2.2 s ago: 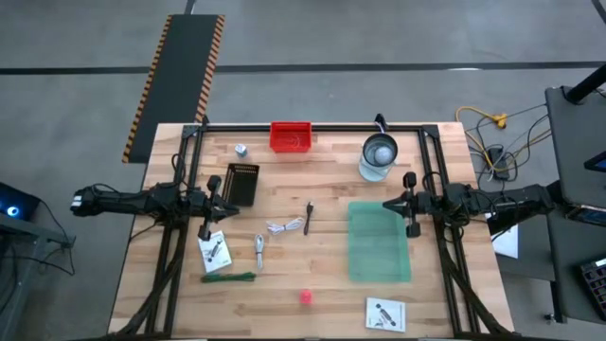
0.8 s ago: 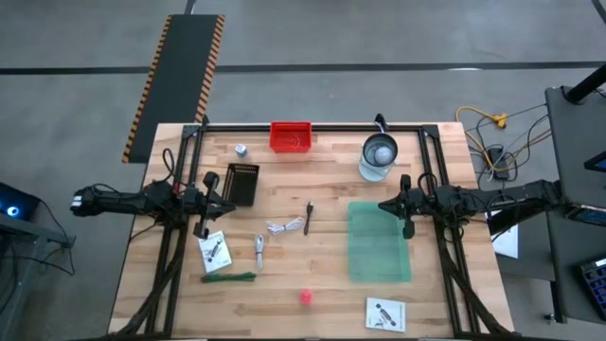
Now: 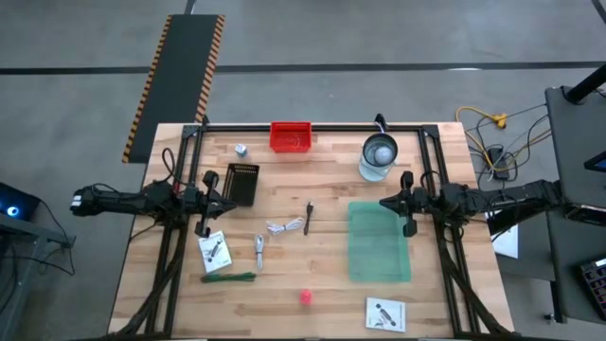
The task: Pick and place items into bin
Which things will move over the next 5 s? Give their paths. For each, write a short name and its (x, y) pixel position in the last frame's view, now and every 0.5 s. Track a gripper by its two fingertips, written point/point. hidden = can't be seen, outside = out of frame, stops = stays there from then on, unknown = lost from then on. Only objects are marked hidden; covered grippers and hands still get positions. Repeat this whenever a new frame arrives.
robot's left gripper: (239, 206)/(239, 207) (241, 197)/(241, 198) (244, 194)/(244, 195) (246, 194)/(246, 194) (251, 197)/(251, 197) (252, 195)/(252, 195) (258, 198)/(258, 199) stops
robot's right gripper: (378, 202)/(378, 202) (380, 197)/(380, 197) (375, 206)/(375, 206) (358, 211)/(358, 211) (347, 222)/(345, 215) (343, 225)/(341, 215) (344, 229)/(341, 219) (348, 243)/(344, 234) (356, 261)/(352, 251) (363, 272)/(360, 262) (369, 278)/(366, 268)

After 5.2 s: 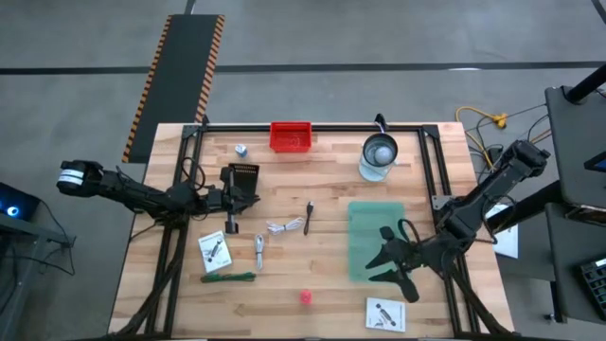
robot's right gripper: (368, 281)/(365, 271) (363, 299)/(362, 290) (366, 318)/(365, 308) (377, 319)/(377, 309) (377, 319)/(377, 309) (377, 322)/(376, 312) (379, 338)/(378, 327) outside/(379, 333) (378, 338)/(379, 331) (377, 337)/(378, 327) (377, 338)/(379, 324)

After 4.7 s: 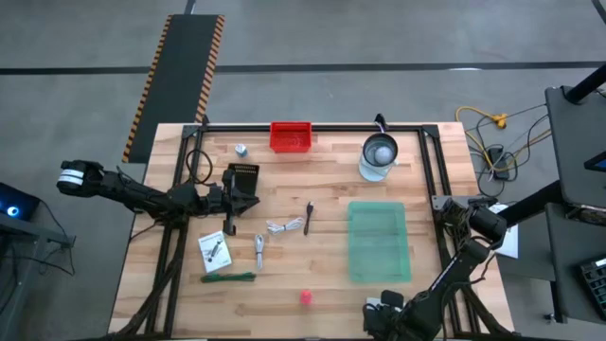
white product box: (385, 314) (385, 314) (385, 314) (385, 314) (385, 314) (385, 314) (379, 311) (369, 298) (358, 280) (347, 262) (323, 278)
robot's right gripper: (377, 338)/(378, 325) (378, 338)/(379, 325) (378, 335)/(379, 326) (378, 333)/(378, 327) (379, 330)/(379, 329) (376, 328)/(376, 328) (372, 326)/(372, 326) (357, 312)/(357, 312) (341, 284)/(341, 284) (338, 274)/(338, 274) (319, 289)/(319, 289)

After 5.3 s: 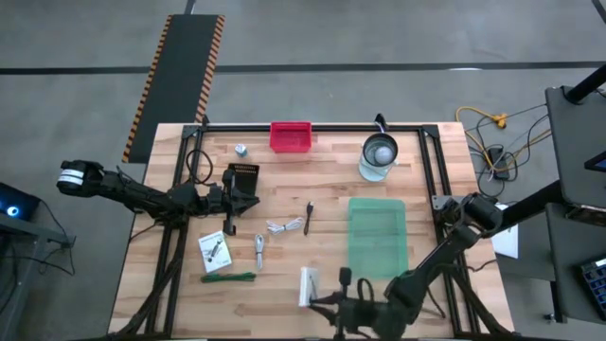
white product box: (309, 287) (308, 287) (301, 274) (300, 276) (299, 277) (298, 279) (297, 279) (292, 278) (291, 268) (298, 241) (300, 212)
robot's left gripper: (260, 199)/(260, 200) (261, 207)/(261, 208) (265, 233)/(262, 238) (287, 248)/(275, 263) (305, 258)/(291, 272) (307, 269)/(292, 281) (300, 275)/(298, 277) (295, 276)/(293, 277) (292, 264)/(290, 266) (298, 238)/(297, 240) (294, 211)/(294, 213)
robot's right gripper: (306, 305)/(306, 305) (310, 298)/(310, 298) (304, 290)/(304, 290) (305, 295)/(305, 295) (305, 294)/(305, 294) (302, 289)/(302, 289) (303, 289)/(303, 289) (306, 292)/(304, 283) (322, 285)/(318, 273) (329, 283)/(325, 273) (333, 282)/(330, 272)

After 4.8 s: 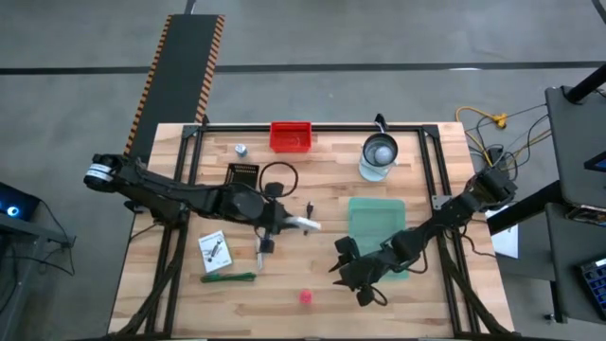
white product box: (302, 224) (296, 194) (291, 166) (289, 152) (288, 142) (290, 139) (292, 137) stops
robot's left gripper: (298, 221)/(298, 223) (292, 191)/(292, 193) (286, 163)/(286, 165) (280, 146)/(281, 148) (285, 132)/(285, 134) (289, 126)/(289, 128) stops
robot's right gripper: (333, 282)/(330, 272) (333, 282)/(330, 272) (333, 281)/(329, 272) (327, 277)/(324, 269) (322, 261)/(319, 253) (321, 260)/(319, 252) (321, 259)/(319, 252) (323, 258)/(320, 251) (328, 258)/(325, 251) (330, 264)/(326, 258) (330, 264)/(327, 258)

